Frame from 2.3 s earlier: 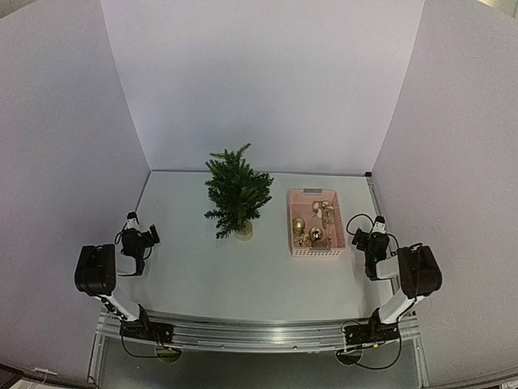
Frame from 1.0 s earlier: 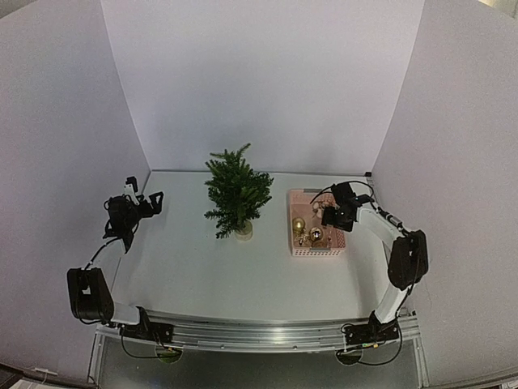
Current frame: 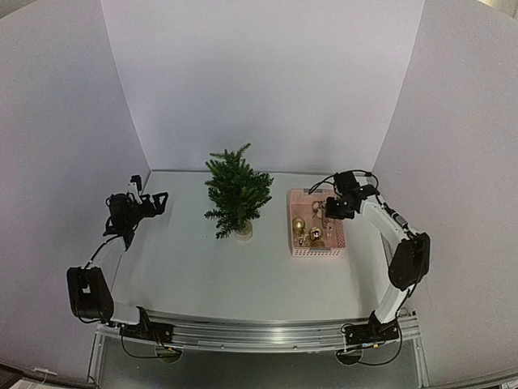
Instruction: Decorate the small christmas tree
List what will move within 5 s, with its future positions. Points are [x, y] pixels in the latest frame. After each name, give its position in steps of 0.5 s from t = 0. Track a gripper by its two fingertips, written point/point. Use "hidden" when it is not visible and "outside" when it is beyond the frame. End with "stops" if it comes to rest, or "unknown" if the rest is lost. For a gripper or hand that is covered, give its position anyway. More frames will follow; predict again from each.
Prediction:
wire string lights with clear battery box: [328, 230] [329, 196] [332, 186] [303, 212] [276, 236] [272, 233] [272, 235] [271, 238] [266, 245] [259, 255] [249, 259]
left gripper: [168, 193]/[163, 195] [170, 185]/[166, 186] [175, 178]/[173, 177] [220, 207]/[217, 196] [262, 234]/[259, 215] [274, 239]/[270, 215] [276, 236]/[273, 221] [278, 233]/[277, 227] [274, 237]/[274, 235] [266, 246]/[266, 243] [257, 253]/[257, 251]
right gripper: [327, 212]/[329, 211] [329, 172]/[330, 169] [335, 161]/[336, 159] [303, 191]/[303, 189] [272, 219]/[272, 217] [256, 207]/[264, 215] [260, 212]/[265, 215] [265, 216]/[267, 215] [267, 220]/[268, 217] [269, 223]/[270, 220] [285, 229]/[286, 226]

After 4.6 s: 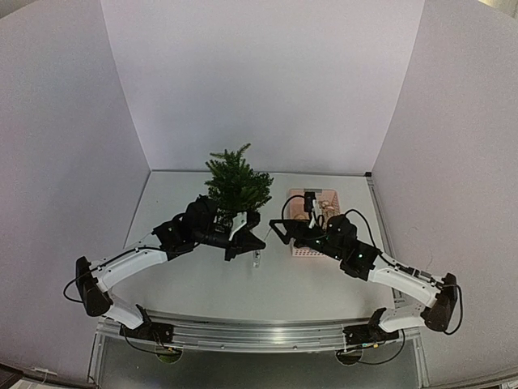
wire string lights with clear battery box: [258, 255] [248, 260] [244, 262] [244, 261] [243, 259] [242, 258] [242, 256] [241, 256] [237, 260] [232, 267] [234, 263]
shiny gold ball ornament: hidden hidden [316, 234] [316, 234] [316, 234] [316, 234] [316, 234] [316, 234] [314, 227] [303, 213] [271, 214]
gold star ornament: hidden hidden [302, 237] [302, 237] [302, 237] [302, 237] [302, 237] [302, 237] [300, 233] [298, 224] [304, 228]
left gripper: [265, 246]/[265, 244] [256, 254]/[256, 251] [253, 257]/[253, 254] [252, 256]/[252, 253] [252, 253]/[252, 251] [251, 251]/[251, 249] [250, 249]/[250, 247] [249, 248]/[249, 246] [244, 252]/[244, 249] [238, 257]/[238, 255] [240, 255]/[240, 253]
right gripper: [270, 223]/[270, 220] [288, 228]/[289, 226] [305, 209]/[306, 207] [317, 203]/[318, 201] [304, 202]/[305, 200] [292, 202]/[293, 199] [285, 200]/[286, 197] [292, 195]/[293, 193] [299, 183]/[301, 180] [302, 169]/[304, 166] [301, 174]/[303, 172]

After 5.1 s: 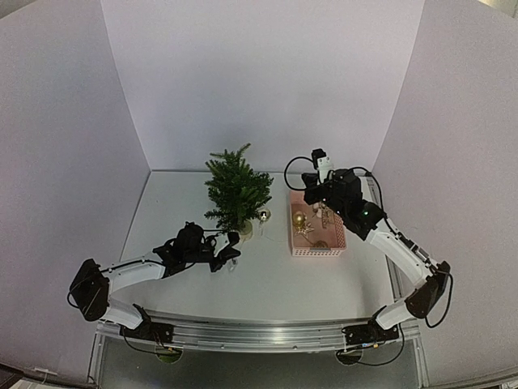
wire string lights with clear battery box: [234, 263] [231, 265] [242, 270] [246, 267] [249, 263] [252, 260] [248, 261] [245, 262] [240, 252] [237, 246] [238, 247]
shiny gold ball ornament: [263, 214] [281, 213] [283, 219] hidden hidden hidden hidden [261, 206] stops
left gripper: [240, 254]/[240, 252] [239, 258]/[239, 255] [240, 267]/[235, 249] [245, 241]/[241, 228] [250, 215]/[248, 207] [254, 190]/[254, 187] [245, 178]/[245, 175] [238, 165]/[238, 163] [223, 153]/[222, 150] [214, 146]/[213, 143] [214, 145]/[212, 143]
right gripper: [301, 176]/[303, 173] [301, 176]/[303, 173] [299, 162]/[300, 160] [283, 165]/[285, 162] [268, 167]/[269, 165] [253, 170]/[255, 168] [254, 180]/[256, 178] [259, 188]/[260, 186] [262, 180]/[264, 177] [261, 175]/[263, 171] [254, 176]/[257, 172]

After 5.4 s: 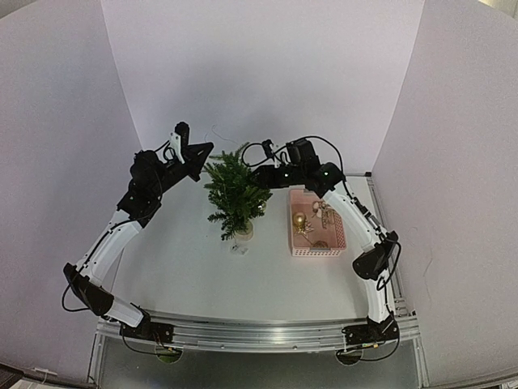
right gripper: [249, 177]/[252, 173] [246, 177]/[249, 173] [253, 176]/[255, 172] [258, 182]/[261, 178] [253, 185]/[256, 181] [249, 185]/[251, 182] [248, 177]/[249, 175] [245, 174]/[247, 172] [245, 175]/[247, 173] [252, 170]/[254, 168] [265, 143]/[267, 140]

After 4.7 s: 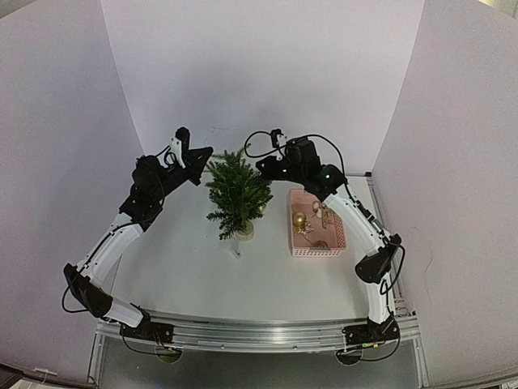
left gripper: [213, 149]/[211, 147] [204, 145]/[202, 143] [205, 152]/[203, 150] [205, 160]/[204, 158] [210, 166]/[208, 164] [212, 168]/[209, 166] [211, 168]/[207, 166] [213, 180]/[206, 174] [232, 216]/[226, 203] [237, 217]/[233, 208] [242, 217]/[239, 212]
right gripper: [256, 165]/[257, 162] [272, 128]/[274, 126] [276, 143]/[277, 141] [280, 158]/[282, 156] [289, 172]/[290, 170] [292, 190]/[293, 188] [292, 205]/[293, 203] [278, 218]/[279, 216] [261, 214]/[262, 212] [258, 212]/[259, 210] [254, 210]/[255, 208]

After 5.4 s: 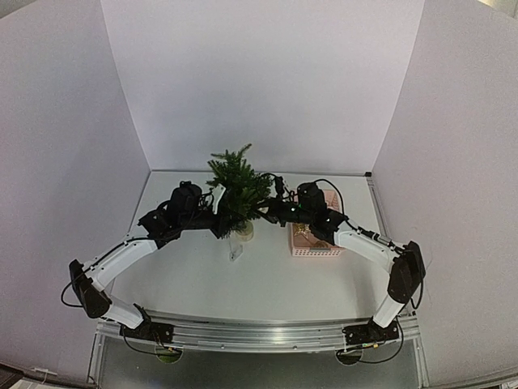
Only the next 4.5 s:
left gripper: [245, 218]/[244, 216] [224, 199]/[223, 195] [223, 203]/[221, 200] [226, 206]/[224, 203] [227, 211]/[224, 207] [224, 213]/[215, 204] [217, 228]/[209, 217] [221, 252]/[211, 242] [225, 247]/[218, 241] [227, 254]/[215, 244]
right gripper: [251, 208]/[252, 206] [253, 207]/[253, 205] [255, 208]/[256, 206] [256, 209]/[257, 207] [260, 207]/[261, 205] [261, 211]/[261, 209] [261, 214]/[262, 211] [265, 213]/[266, 211] [269, 212]/[269, 210] [273, 213]/[273, 211]

